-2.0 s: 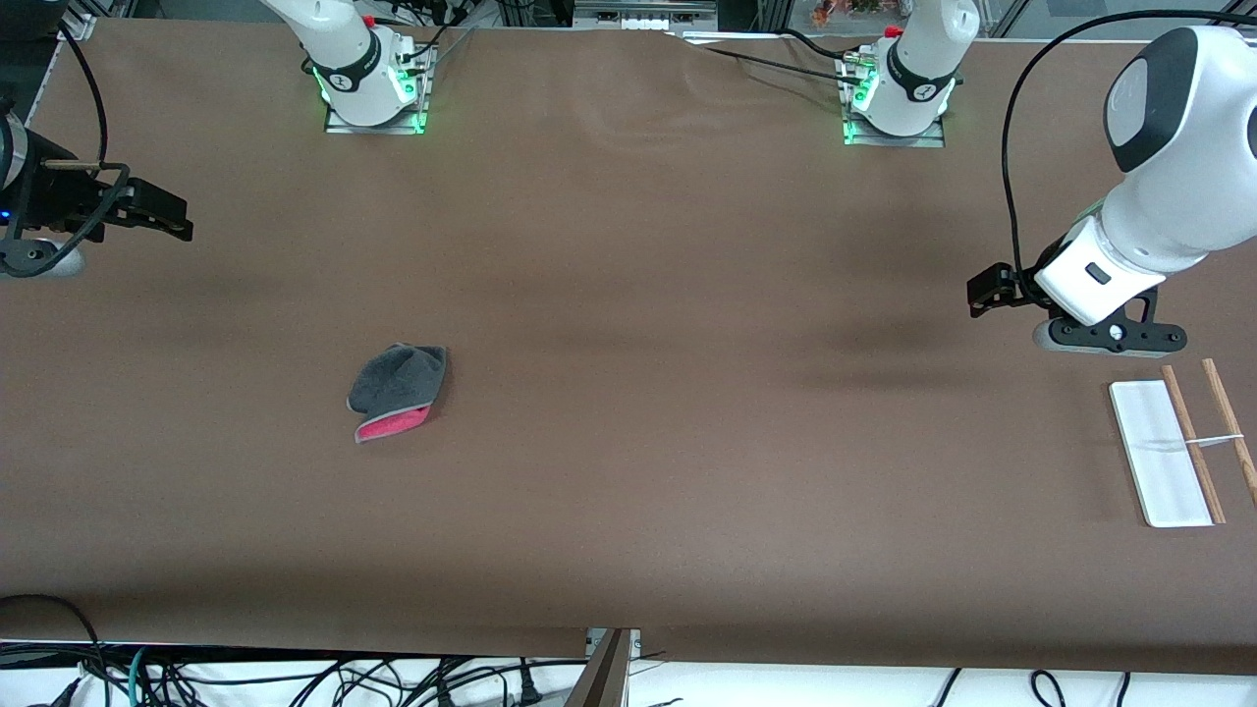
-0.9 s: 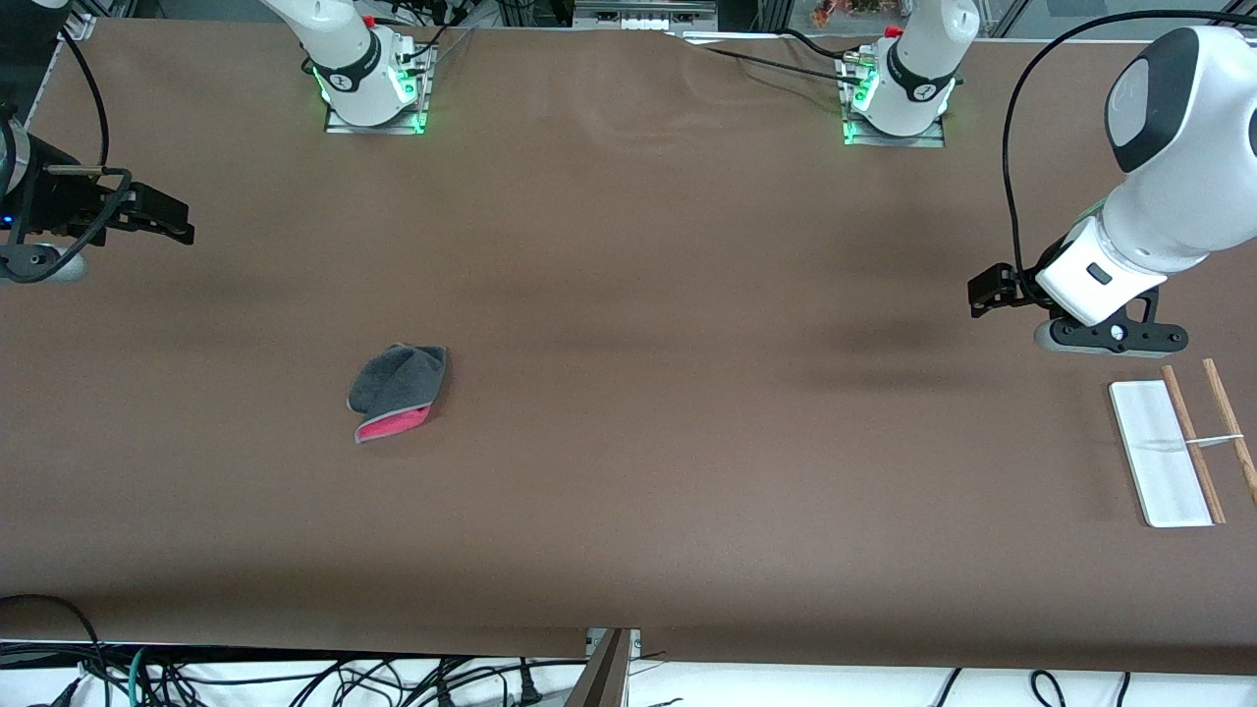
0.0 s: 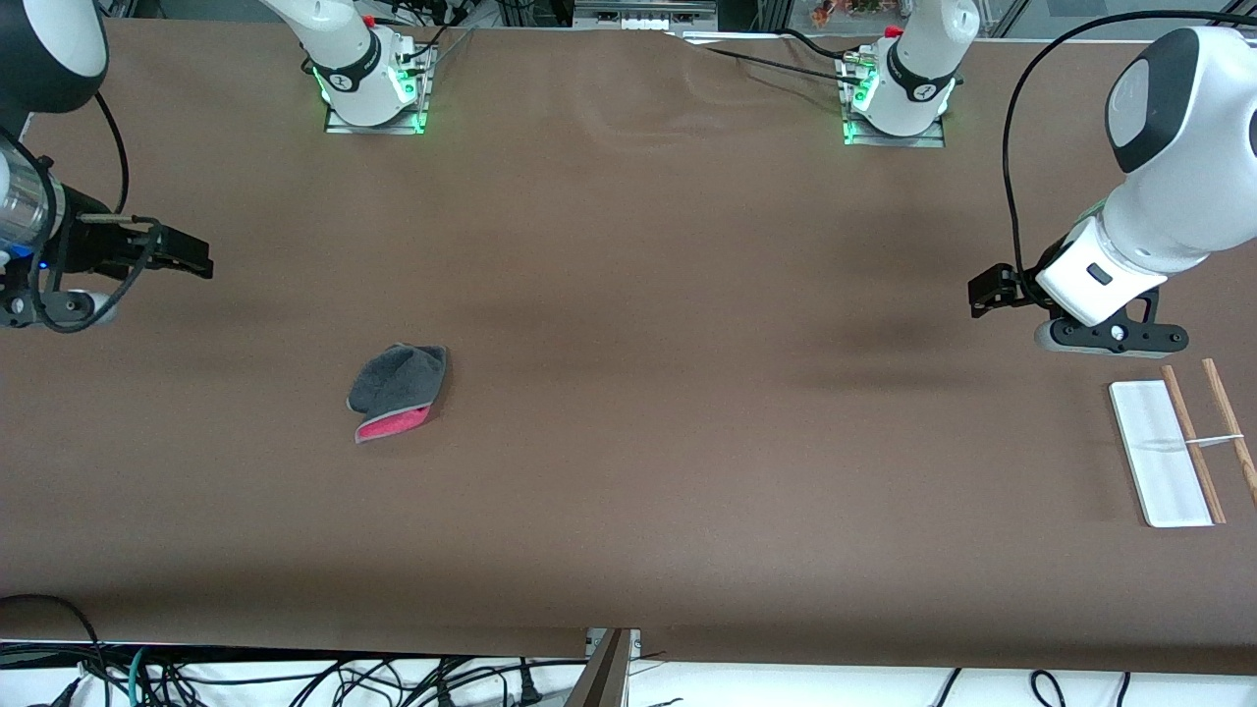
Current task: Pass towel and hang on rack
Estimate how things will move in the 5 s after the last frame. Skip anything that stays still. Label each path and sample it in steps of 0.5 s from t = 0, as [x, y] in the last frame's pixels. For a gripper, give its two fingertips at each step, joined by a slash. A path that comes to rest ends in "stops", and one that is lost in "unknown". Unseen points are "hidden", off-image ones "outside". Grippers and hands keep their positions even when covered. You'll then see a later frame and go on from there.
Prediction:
grey and pink towel: [397, 391] [397, 391] [397, 391] [397, 391] [397, 391] [397, 391] [397, 391] [397, 389] [397, 388] [412, 394] [440, 407]
robot's right gripper: [129, 273]/[207, 272] [162, 310]/[235, 308] [226, 381]/[292, 377] [290, 420]/[346, 419] [322, 443]/[375, 441] [328, 444]/[380, 443] [334, 439]/[383, 437] [347, 431]/[375, 431] [358, 428]/[364, 428] [353, 428]/[354, 428] [382, 418]/[383, 418]

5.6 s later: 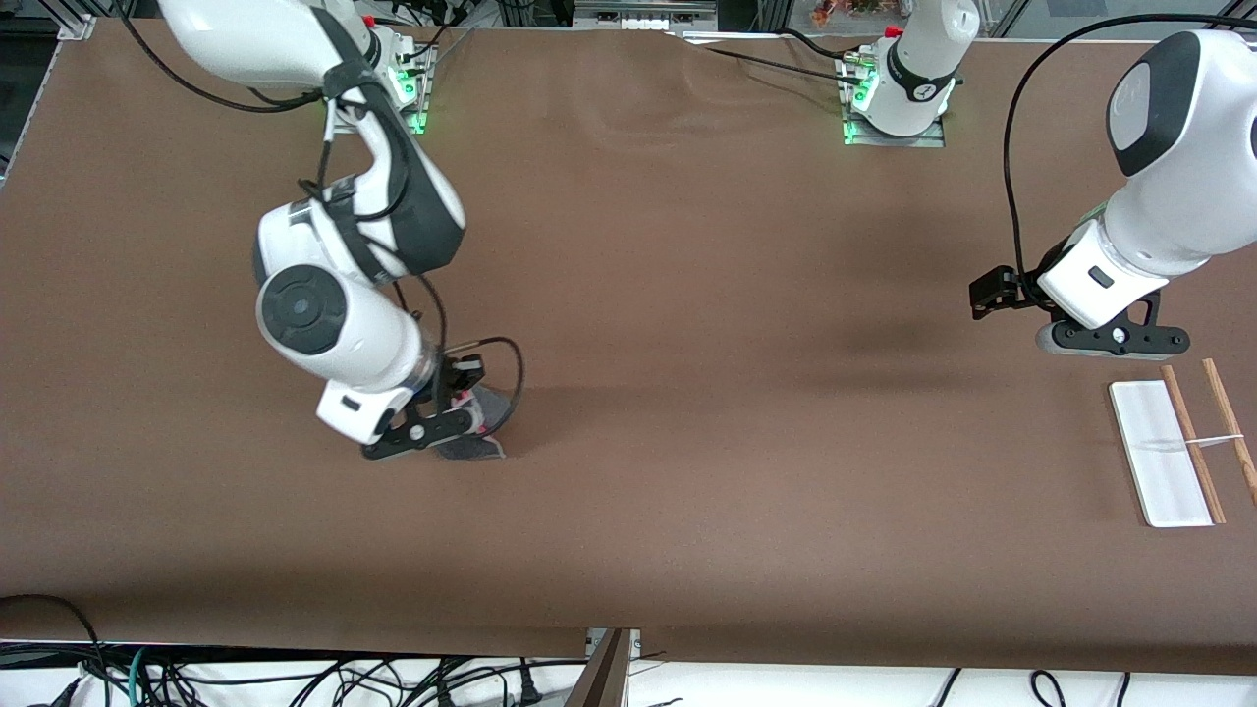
grey and pink towel: [471, 422] [541, 399] [606, 373] [652, 336] [652, 348] [656, 329] [654, 335] [660, 335] [675, 342] [722, 348] [834, 367]
robot's left gripper: [978, 307]/[1053, 310] [978, 308]/[1053, 312] [891, 300]/[951, 314] [798, 301]/[828, 338] [734, 300]/[749, 348] [698, 289]/[708, 341] [683, 287]/[687, 321] [685, 308]/[685, 310] [693, 315]/[693, 317] [721, 319]/[721, 321] [880, 322]/[880, 324]
robot's right gripper: [454, 394]/[456, 394] [542, 359]/[543, 358] [623, 337]/[624, 336] [654, 320]/[655, 319] [666, 306]/[667, 305] [674, 298]/[675, 297] [674, 298]/[675, 297] [674, 298]/[675, 297] [659, 303]/[677, 288] [587, 328]/[648, 284] [416, 342]/[491, 313]

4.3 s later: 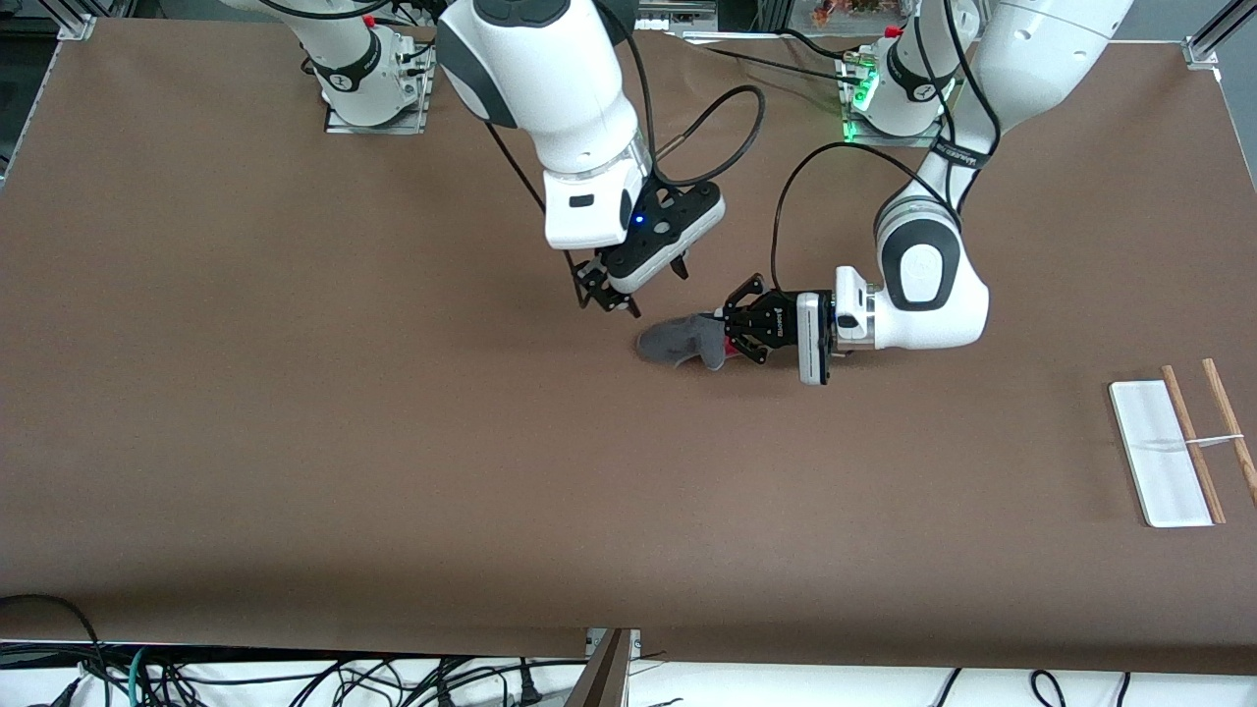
grey and pink towel: [685, 342] [780, 359] [921, 379] [1064, 400] [1187, 418] [1194, 415] stops
robot's left gripper: [699, 318]/[699, 319] [802, 321]/[802, 323] [1019, 331]/[1019, 332] [1178, 363]/[1179, 364] outside outside outside outside outside [1150, 340]/[1222, 354] [1026, 299]/[1103, 298]
robot's right gripper: [634, 314]/[677, 280] [485, 343]/[555, 308] [308, 353]/[387, 334] [134, 310]/[216, 307] [62, 270]/[146, 275] [80, 253]/[164, 253] [98, 251]/[182, 249] [106, 249]/[188, 247] stops

